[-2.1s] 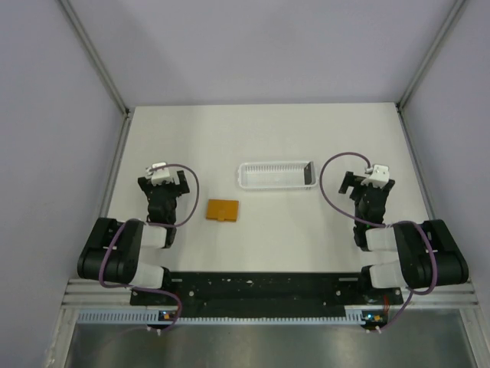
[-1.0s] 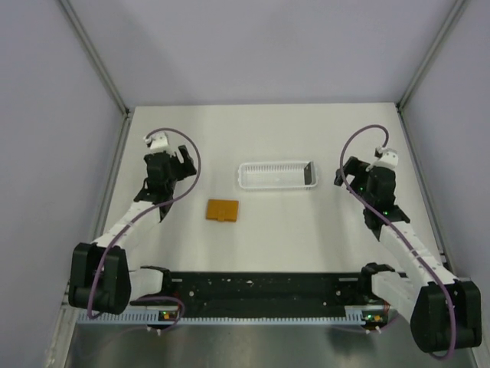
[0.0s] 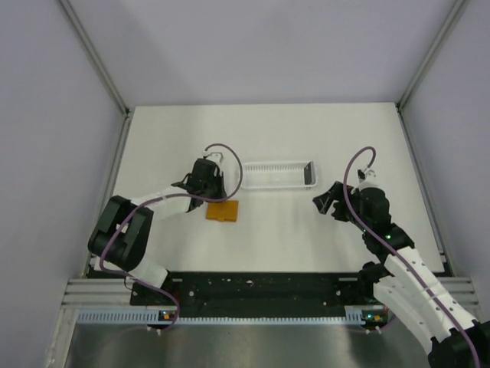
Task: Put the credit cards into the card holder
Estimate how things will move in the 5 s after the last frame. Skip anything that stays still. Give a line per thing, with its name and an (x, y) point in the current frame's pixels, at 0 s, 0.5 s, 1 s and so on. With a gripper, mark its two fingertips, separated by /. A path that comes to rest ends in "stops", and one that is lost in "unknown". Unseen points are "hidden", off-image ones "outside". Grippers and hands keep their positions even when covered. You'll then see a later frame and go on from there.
orange card holder: (222, 210) (220, 222) (217, 234) (214, 245) (214, 248) (214, 248) (218, 246) (224, 239) (247, 220) (273, 209) (276, 202)
robot's left gripper: (224, 195)/(225, 195) (218, 208)/(220, 208) (220, 229)/(220, 229) (209, 222)/(209, 222) (203, 241)/(203, 241) (201, 255)/(201, 255) (204, 254)/(204, 254) (203, 252)/(203, 252) (206, 218)/(228, 213) (237, 203)/(256, 199) (252, 198)/(269, 193)
robot's right gripper: (315, 199)/(333, 203) (315, 204)/(332, 209) (312, 215)/(329, 220) (298, 228)/(314, 230) (252, 235)/(267, 230) (231, 239)/(242, 232) (226, 248)/(232, 243) (228, 248)/(228, 248) (259, 223)/(259, 223) (284, 216)/(284, 216) (282, 214)/(282, 214)

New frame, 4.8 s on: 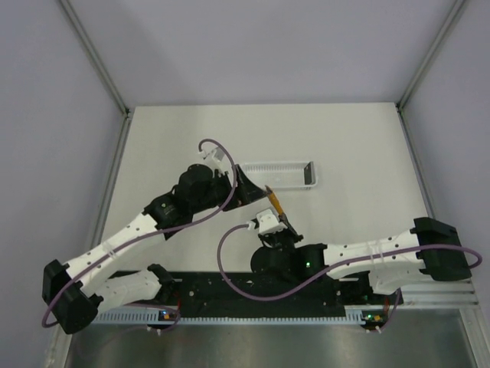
orange card holder: (276, 202) (277, 201) (275, 201) (262, 207) (264, 218) (265, 220) (268, 224) (266, 225) (265, 225) (268, 226) (274, 237)
robot's left gripper: (248, 199)/(265, 194) (267, 202)/(280, 198) (270, 199)/(271, 198) (254, 206)/(254, 207) (259, 217)/(260, 217) (261, 218)/(262, 218) (262, 221)/(263, 222) (261, 223)/(261, 223) (260, 222)/(261, 222) (261, 223)/(262, 223) (268, 230)/(268, 230)
robot's right gripper: (283, 214)/(283, 214) (278, 215)/(278, 215) (262, 224)/(285, 212) (273, 213)/(294, 201) (267, 226)/(277, 219) (269, 225)/(282, 220) (281, 215)/(294, 213) (264, 224)/(277, 218) (271, 222)/(282, 218) (292, 217)/(301, 216) (283, 216)/(309, 211)

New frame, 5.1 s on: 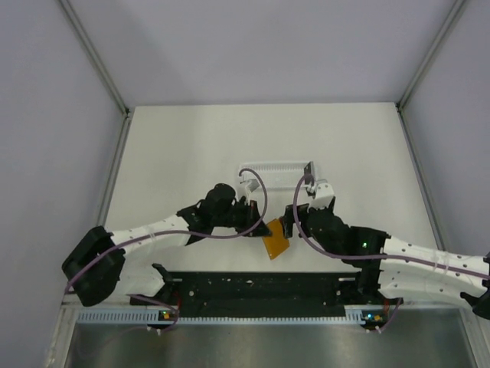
robot's left gripper: (270, 233)/(271, 234) (265, 235)/(280, 241) (224, 191)/(250, 196) (199, 191)/(226, 191) (208, 202)/(232, 201) (216, 208)/(239, 208) (222, 213)/(243, 214) (224, 214)/(245, 215) (227, 172)/(250, 172) (229, 174)/(249, 173) (238, 176)/(246, 176)
robot's right gripper: (282, 217)/(308, 211) (289, 215)/(314, 210) (289, 215)/(315, 211) (296, 207)/(323, 206) (307, 177)/(328, 178) (306, 171)/(325, 171) (307, 176)/(322, 176) stops

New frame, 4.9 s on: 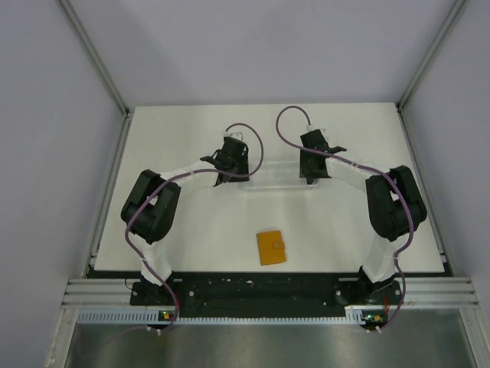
robot's right gripper: (307, 174)/(321, 175) (308, 174)/(322, 174) (309, 171)/(323, 171) (311, 172)/(324, 172) (312, 174)/(323, 174) (314, 175)/(323, 175) (317, 172)/(323, 173) (318, 172)/(321, 172) (321, 171)/(322, 171) stops

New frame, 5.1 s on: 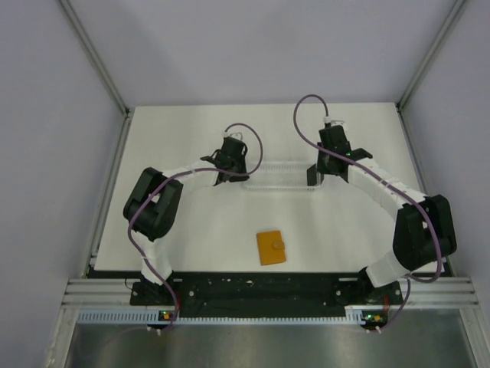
black credit card: (313, 174) (308, 173) (291, 206) (281, 230) (272, 237) (280, 241) (293, 243) (293, 246) (294, 248) (296, 251) (296, 252)
robot's left gripper: (243, 177)/(245, 176) (235, 178)/(252, 177) (234, 189)/(244, 188) (253, 236)/(253, 236) (263, 244)/(263, 244) (270, 249)/(270, 249) stops
robot's right gripper: (323, 167)/(323, 167) (309, 169)/(309, 169) (292, 200)/(292, 200) (282, 225)/(282, 225) (272, 234)/(272, 234) (278, 237)/(278, 237) (295, 237)/(295, 237) (292, 241)/(292, 241) (294, 244)/(294, 244) stops

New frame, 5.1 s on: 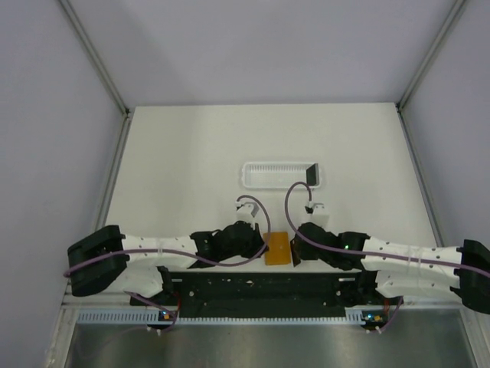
black credit card: (296, 252) (296, 252) (299, 251) (300, 250) (301, 250) (300, 250) (295, 249) (289, 248) (281, 252) stops
robot's left gripper: (267, 247)/(267, 247) (266, 254)/(266, 254) (268, 254)/(268, 254) (271, 254)/(271, 254) (272, 254)/(272, 254) (272, 254)/(272, 254) (273, 255)/(273, 255) (274, 255)/(274, 255) (273, 256)/(273, 256) (259, 261)/(259, 261) (255, 244)/(255, 244)
robot's right gripper: (296, 247)/(296, 247) (296, 248)/(296, 248) (297, 247)/(297, 247) (297, 245)/(297, 245) (299, 245)/(299, 245) (300, 245)/(300, 245) (301, 243)/(301, 243) (286, 243)/(286, 243) (279, 248)/(279, 248) stops

